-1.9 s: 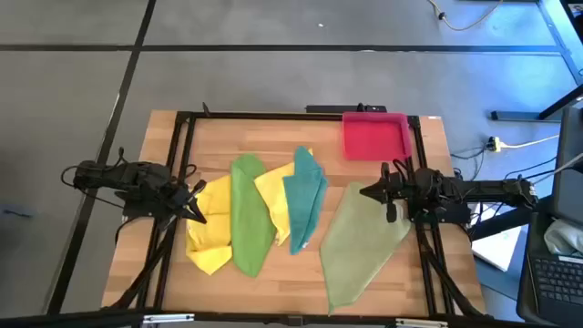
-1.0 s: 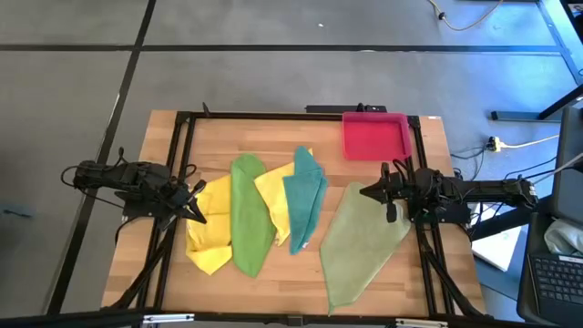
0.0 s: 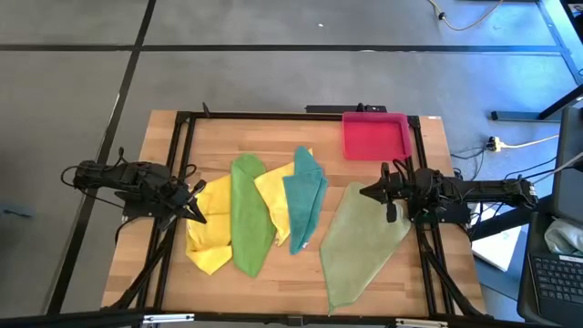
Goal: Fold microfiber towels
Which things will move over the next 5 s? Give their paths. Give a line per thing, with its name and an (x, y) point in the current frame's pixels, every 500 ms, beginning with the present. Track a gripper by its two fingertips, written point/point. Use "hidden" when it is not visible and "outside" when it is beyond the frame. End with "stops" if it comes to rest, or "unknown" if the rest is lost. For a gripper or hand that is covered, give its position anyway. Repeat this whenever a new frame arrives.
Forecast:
robot's left gripper: (206, 224)/(206, 224) (206, 224)/(206, 224) (210, 218)/(210, 218) (218, 203)/(218, 203) (171, 143)/(171, 143) (206, 137)/(206, 137) (259, 139)/(259, 139) (275, 155)/(275, 155) (281, 171)/(281, 171) (299, 195)/(299, 195) (294, 213)/(294, 213)
robot's right gripper: (360, 193)/(360, 192) (359, 189)/(359, 188) (374, 153)/(373, 153) (388, 140)/(387, 139) (347, 143)/(347, 141) (330, 140)/(330, 139) (341, 175)/(342, 172) (352, 245)/(356, 237) (361, 284)/(364, 274) (363, 298)/(362, 287) (359, 288)/(358, 285)

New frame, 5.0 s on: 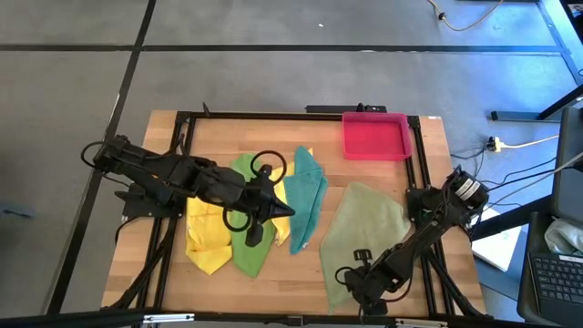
pale sage green towel: (361, 240) (358, 231) (353, 218) (351, 218) (351, 218) (351, 218) (349, 217) (346, 216) (339, 214) (333, 209) (333, 208)
robot's left gripper: (294, 213)/(294, 213) (289, 209)/(289, 209) (283, 201)/(283, 201) (277, 197)/(277, 197) (280, 183)/(280, 183) (279, 186)/(279, 186) (278, 193)/(278, 193) (277, 196)/(277, 196) (278, 191)/(278, 191) (288, 195)/(288, 195) (313, 185)/(313, 185)
robot's right gripper: (359, 288)/(358, 285) (344, 260)/(344, 260) (328, 209)/(328, 206) (326, 215)/(332, 207) (333, 237)/(340, 229) (342, 240)/(346, 236) (347, 228)/(347, 228) (343, 213)/(343, 213) (339, 209)/(339, 209) (338, 203)/(338, 203) (326, 194)/(327, 194)

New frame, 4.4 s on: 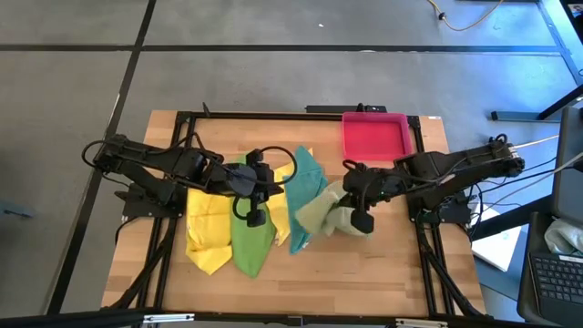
pale sage green towel: (332, 210) (333, 209) (333, 208) (333, 207) (335, 208) (336, 209) (334, 206) (318, 189) (308, 186) (302, 187) (301, 187)
teal towel: (304, 197) (304, 197) (304, 197) (304, 197) (279, 192) (254, 186) (234, 182) stops
light yellow towel: (281, 194) (281, 194) (281, 194) (281, 194) (258, 188) (236, 182) (218, 178) stops
bright green towel: (251, 215) (251, 215) (251, 215) (251, 215) (235, 208) (218, 201) (205, 196) stops
golden yellow towel: (210, 224) (210, 224) (210, 224) (210, 224) (206, 225) (201, 226) stops
robot's left gripper: (284, 192)/(284, 192) (307, 187)/(307, 187) (319, 192)/(319, 192) (300, 191)/(300, 191) (299, 206)/(299, 206) (234, 198)/(234, 198) (198, 189)/(198, 189) (244, 175)/(244, 175) (259, 173)/(259, 173) (255, 180)/(255, 180) (254, 187)/(254, 187)
robot's right gripper: (339, 205)/(339, 205) (328, 195)/(329, 195) (327, 193)/(327, 193) (348, 190)/(348, 189) (352, 200)/(352, 200) (355, 194)/(355, 193) (335, 189)/(335, 188) (311, 162)/(311, 162) (325, 151)/(328, 147) (321, 198)/(323, 189) (313, 203)/(310, 194)

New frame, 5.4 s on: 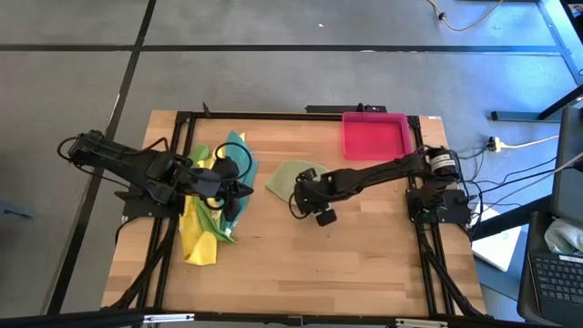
pale sage green towel: (301, 187) (302, 204) (304, 220) (304, 231) (304, 241) (304, 251) (307, 235) (304, 213) (301, 210) stops
robot's left gripper: (253, 192)/(253, 192) (253, 194)/(253, 194) (252, 205)/(252, 205) (250, 211)/(250, 211) (264, 194)/(264, 194) (262, 201)/(262, 201) (261, 203)/(261, 203) (258, 209)/(258, 209) (256, 207)/(256, 207) (255, 206)/(255, 206) (242, 183)/(242, 183)
robot's right gripper: (309, 203)/(305, 195) (298, 202)/(298, 201) (301, 233)/(301, 232) (296, 203)/(296, 202) (302, 208)/(302, 207) (327, 233)/(327, 232) (330, 196)/(330, 195) (280, 152)/(281, 147) (301, 162)/(307, 149) (304, 194)/(304, 181) (320, 203)/(322, 191)

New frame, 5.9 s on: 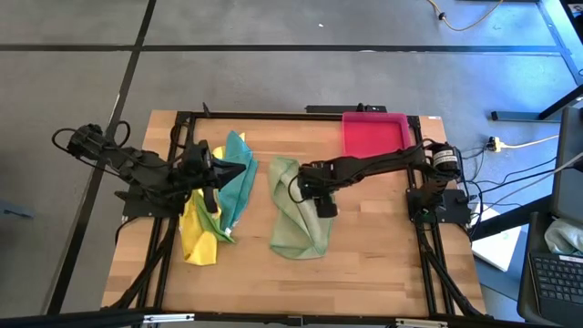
pale sage green towel: (301, 210) (301, 210) (301, 210) (301, 209) (306, 204) (312, 199) (312, 199) (314, 200) (320, 206) (327, 213) (331, 217)
robot's left gripper: (247, 168)/(247, 168) (247, 167)/(247, 167) (247, 167)/(247, 167) (247, 168)/(247, 168) (247, 168)/(247, 168) (247, 168)/(247, 168) (248, 168)/(248, 168) (262, 188)/(262, 188) (273, 197)/(273, 197) (276, 205)/(276, 205) (296, 215)/(296, 215)
robot's right gripper: (315, 200)/(313, 189) (316, 197)/(314, 190) (317, 200)/(316, 194) (322, 191)/(322, 190) (337, 165)/(338, 164) (338, 167)/(341, 161) (332, 214)/(335, 208) (333, 229)/(336, 224) (333, 241)/(336, 235) (357, 251)/(358, 245) (352, 236)/(354, 229)

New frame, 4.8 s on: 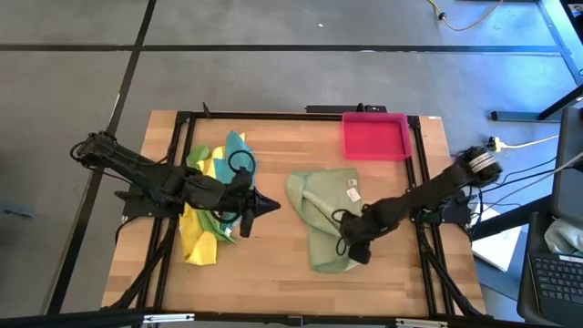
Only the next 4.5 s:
pale sage green towel: (331, 217) (331, 217) (331, 217) (331, 217) (331, 217) (331, 217) (328, 220) (324, 224) (318, 229) (316, 231)
robot's left gripper: (282, 207)/(282, 207) (307, 228)/(307, 229) (309, 215)/(302, 223) (305, 215)/(297, 221) (306, 213)/(299, 220) (302, 217)/(302, 217) (286, 220)/(286, 220) (270, 213)/(270, 213) (262, 219)/(262, 219) (270, 216)/(270, 216)
robot's right gripper: (356, 243)/(358, 237) (363, 225)/(366, 219) (365, 217)/(368, 213) (362, 210)/(366, 206) (363, 210)/(366, 205) (362, 212)/(367, 208) (353, 227)/(356, 224) (355, 233)/(359, 230) (355, 237)/(359, 234) (343, 223)/(347, 219)

